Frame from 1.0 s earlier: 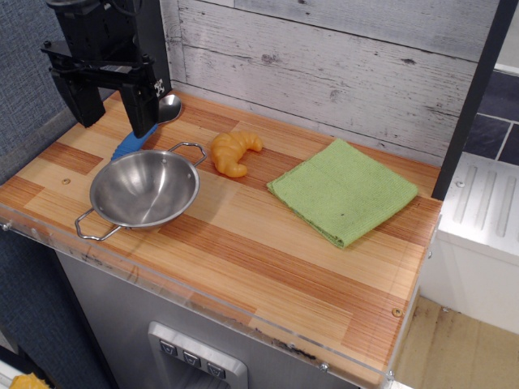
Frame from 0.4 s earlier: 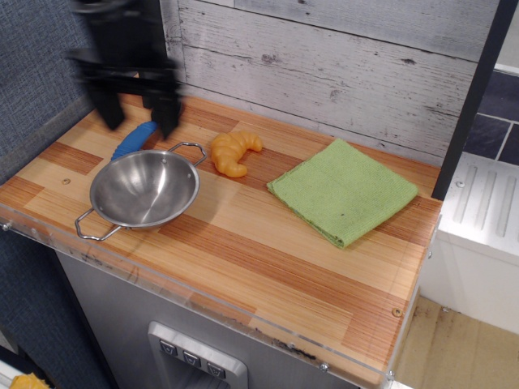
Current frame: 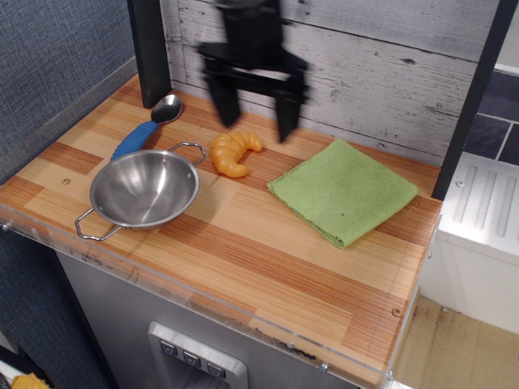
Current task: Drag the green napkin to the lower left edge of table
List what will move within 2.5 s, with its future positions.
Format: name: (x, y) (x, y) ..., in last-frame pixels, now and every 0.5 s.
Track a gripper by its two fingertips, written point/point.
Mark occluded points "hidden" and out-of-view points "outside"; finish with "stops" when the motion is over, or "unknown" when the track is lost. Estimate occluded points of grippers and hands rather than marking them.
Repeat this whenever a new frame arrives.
green napkin: (342, 191) (342, 191) (342, 191) (340, 218) (315, 240) (289, 256)
black robot gripper: (230, 125)/(284, 140) (279, 165)/(330, 184) (286, 190)/(334, 211) (282, 212)/(326, 242) (265, 218)/(313, 244) (249, 220)/(302, 239)

